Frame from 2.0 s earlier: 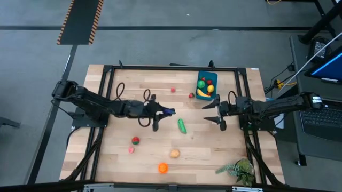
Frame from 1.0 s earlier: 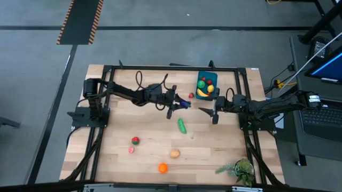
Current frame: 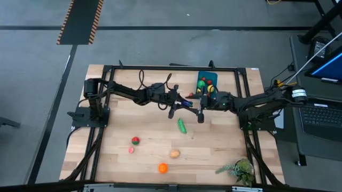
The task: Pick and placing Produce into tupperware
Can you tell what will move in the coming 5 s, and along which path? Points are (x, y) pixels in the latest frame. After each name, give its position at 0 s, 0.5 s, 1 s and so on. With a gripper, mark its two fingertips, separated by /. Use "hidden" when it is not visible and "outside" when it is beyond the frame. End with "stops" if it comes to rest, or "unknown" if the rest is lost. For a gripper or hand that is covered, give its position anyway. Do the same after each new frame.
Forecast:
purple toy eggplant: (186, 103) (186, 104) (186, 102) (186, 104) (186, 104) (188, 106) (194, 103) (203, 96) (212, 88) (210, 87) hidden
robot's left gripper: (189, 103)/(189, 106) (189, 104)/(189, 107) (189, 103)/(189, 106) (189, 103)/(189, 107) (189, 102)/(189, 108) (187, 104)/(186, 110) (182, 106)/(181, 111) stops
robot's right gripper: (184, 108)/(185, 98) (184, 108)/(185, 98) (184, 105)/(185, 101) (184, 105)/(184, 102) (184, 105)/(184, 103) (186, 106)/(186, 104) (192, 103)/(193, 101) (206, 91)/(207, 89) (205, 91)/(206, 89) (204, 88)/(204, 86) (204, 92)/(205, 90)

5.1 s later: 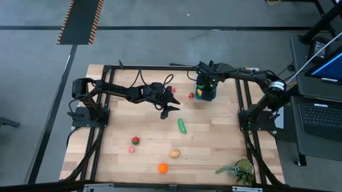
robot's left gripper: (180, 104)/(180, 109) (180, 105)/(180, 109) (180, 104)/(180, 109) (174, 101)/(174, 106) (160, 114)/(159, 118) (160, 117)/(158, 121) (161, 110)/(159, 121) (160, 117)/(157, 129) (153, 123)/(150, 134) (144, 128)/(139, 139) (142, 133)/(136, 143)
robot's right gripper: (205, 92)/(206, 91) (205, 94)/(206, 90) (203, 90)/(204, 86) (201, 88)/(203, 83) (199, 103)/(199, 97) (197, 105)/(197, 100) (195, 106)/(194, 101) stops

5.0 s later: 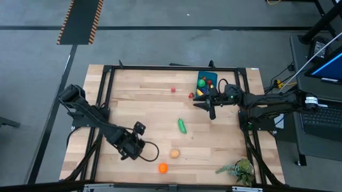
robot's left gripper: (142, 133)/(136, 143) (142, 134)/(137, 144) (140, 139)/(132, 148) (142, 141)/(132, 148) (142, 140)/(132, 147) (141, 139)/(132, 144) (139, 138)/(131, 143) (141, 138)/(133, 144) (140, 137)/(132, 143) (138, 140)/(133, 144) (146, 142)/(141, 146)
robot's right gripper: (193, 105)/(193, 100) (193, 107)/(193, 102) (193, 107)/(193, 102) (193, 107)/(193, 102) (190, 110)/(190, 105) stops

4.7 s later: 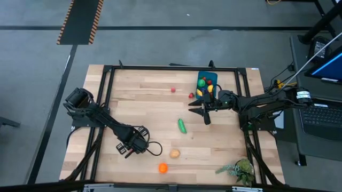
red toy fruit with green top: hidden hidden hidden (183, 122) (185, 111) (183, 109) stops
robot's left gripper: (138, 140)/(133, 144) (152, 139)/(148, 144) (174, 132)/(171, 138) (186, 118)/(185, 125) (189, 108)/(188, 115) (186, 106)/(186, 113) stops
robot's right gripper: (189, 110)/(188, 105) (189, 110)/(188, 106) (192, 112)/(192, 107) (200, 117)/(199, 112) (200, 117)/(199, 111) (199, 111)/(198, 106) (197, 109)/(197, 101) (190, 110)/(190, 101) stops

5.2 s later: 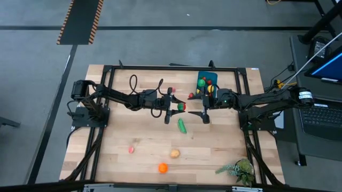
robot's right gripper: (188, 112)/(188, 100) (188, 112)/(187, 98) (187, 114)/(187, 100) (181, 113)/(181, 99) (178, 113)/(178, 99) (178, 110)/(178, 100) (179, 111)/(179, 100) (179, 112)/(179, 101) (179, 109)/(179, 101) stops

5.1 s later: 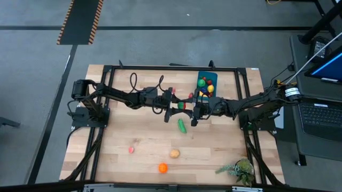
red toy fruit with green top: (182, 106) (182, 105) (182, 105) (184, 100) (192, 95) (198, 93) (203, 91) (207, 87) (208, 85) (207, 85) (205, 87)
robot's left gripper: (185, 104)/(185, 111) (185, 104)/(185, 111) (185, 105)/(184, 114) (183, 106)/(182, 115) (177, 103)/(177, 112) (167, 100)/(166, 110) (163, 99)/(162, 110) stops
robot's right gripper: (179, 108)/(179, 101) (179, 108)/(180, 101) (179, 108)/(180, 100) (180, 103)/(182, 96) (189, 98)/(191, 91) (195, 97)/(197, 91) (198, 93)/(201, 88) (204, 87)/(208, 82) (205, 88)/(208, 83) (205, 90)/(208, 85) (203, 93)/(206, 87)

